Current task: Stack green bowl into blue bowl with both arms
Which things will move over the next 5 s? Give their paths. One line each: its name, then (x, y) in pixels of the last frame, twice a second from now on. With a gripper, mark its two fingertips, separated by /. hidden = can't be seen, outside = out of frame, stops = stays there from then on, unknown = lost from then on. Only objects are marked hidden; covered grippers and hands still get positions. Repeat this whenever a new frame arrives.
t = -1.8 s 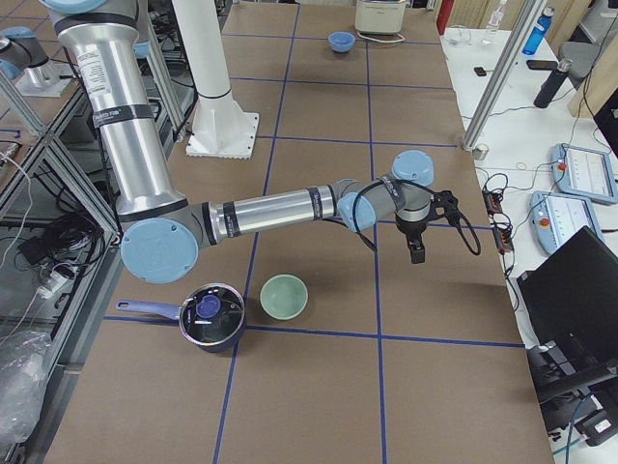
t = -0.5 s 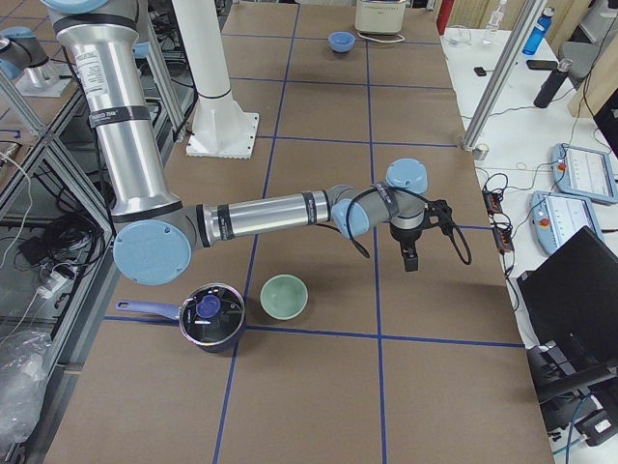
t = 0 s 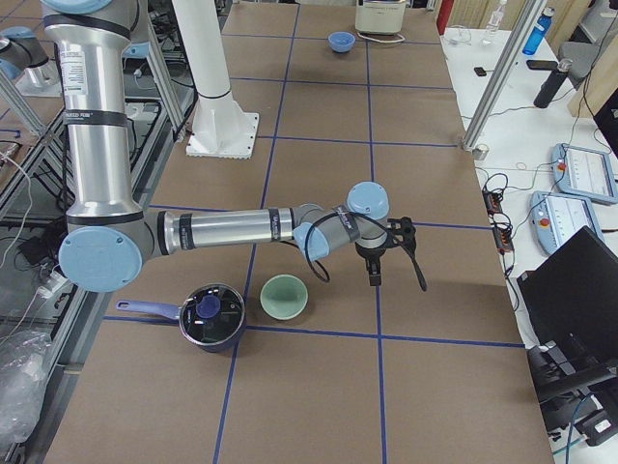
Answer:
blue bowl: (341, 42) (341, 42) (341, 42) (341, 42) (341, 42) (341, 42) (341, 42) (344, 42) (346, 43) (351, 43) (359, 45)
robot's left gripper: outside/(360, 4) (365, 8)/(360, 14) (364, 11)/(359, 18) (362, 16)/(357, 23) (355, 20)/(350, 27) (350, 25)/(346, 32) (349, 29)/(345, 35) (348, 33)/(346, 36) (347, 35)/(347, 35) (353, 36)/(352, 36) (363, 35)/(363, 35)
robot's right gripper: (370, 252)/(374, 281) (326, 267)/(328, 297) (311, 286)/(314, 317) (306, 295)/(309, 325) (305, 295)/(308, 326) (305, 295)/(308, 325) (305, 294)/(309, 324) (307, 293)/(310, 323) (307, 293)/(311, 323) (301, 296)/(304, 327) (294, 301)/(296, 331)

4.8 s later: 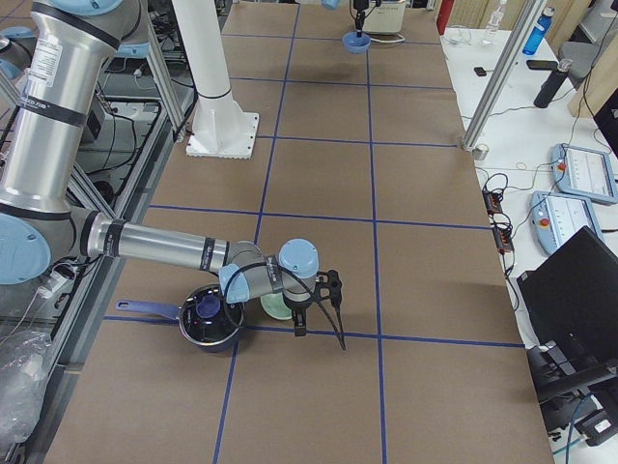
green bowl: (284, 297) (284, 297) (284, 297) (287, 292) (291, 286) (296, 281) (318, 251) (346, 215) (373, 180) (380, 170) (382, 167)
blue bowl: (356, 43) (364, 48) (371, 53) (372, 60) (372, 66) (371, 73) (362, 88) (351, 106) (340, 124) (336, 130) (332, 132)
robot's left gripper: (358, 36)/(358, 36) (369, 37)/(369, 37) (371, 46)/(371, 46) (370, 52)/(370, 52) (370, 53)/(370, 53) (369, 62)/(369, 63) (361, 86)/(361, 87) (349, 107)/(349, 107) (338, 117)/(338, 118) (333, 120)/(333, 121) (329, 123)/(329, 123)
robot's right gripper: (296, 298)/(299, 329) (291, 305)/(293, 336) (287, 305)/(290, 334) (286, 309)/(288, 330) (287, 319)/(287, 321) (295, 304)/(296, 305) (328, 264)/(328, 265) (364, 219)/(364, 221) (378, 194)/(378, 195) (381, 186)/(381, 187) (381, 184)/(381, 186)

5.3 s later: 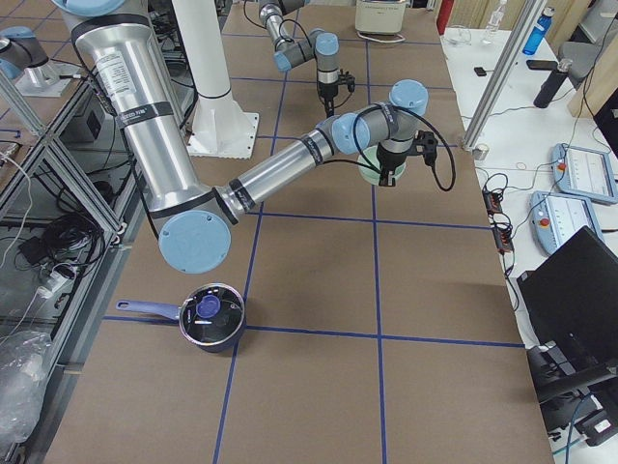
green bowl: (382, 165) (375, 150) (368, 135) (360, 127) (349, 127) (340, 127) (334, 125) (329, 124) (331, 126) stops
robot's left gripper: (328, 121)/(328, 123) (330, 98)/(329, 108) (354, 55)/(352, 63) (365, 18)/(362, 25) outside/(363, 2) outside stops
robot's right gripper: (382, 182)/(382, 184) (380, 169)/(380, 170) (368, 147)/(368, 148) (355, 139)/(355, 141) (348, 136)/(347, 137) (337, 139)/(337, 140) (326, 138)/(326, 139) (324, 136)/(324, 136) (330, 138)/(330, 138) stops

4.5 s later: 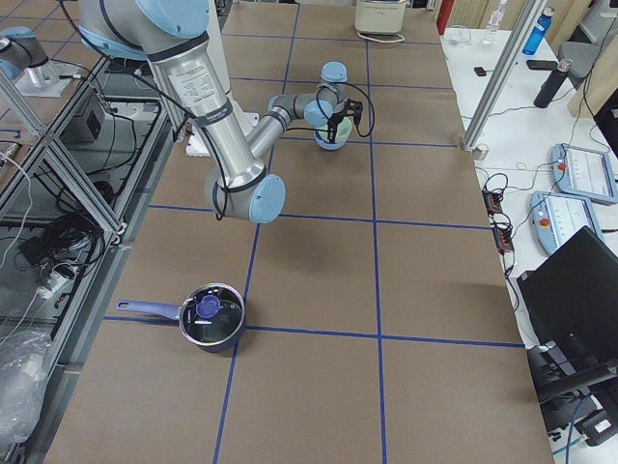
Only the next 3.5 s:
robot's right gripper: (332, 140)/(332, 141) (331, 140)/(331, 141) (331, 140)/(331, 141) (331, 140)/(331, 141) (331, 137)/(330, 142) (341, 123)/(339, 142) (376, 135)/(377, 157) (400, 166)/(407, 191)

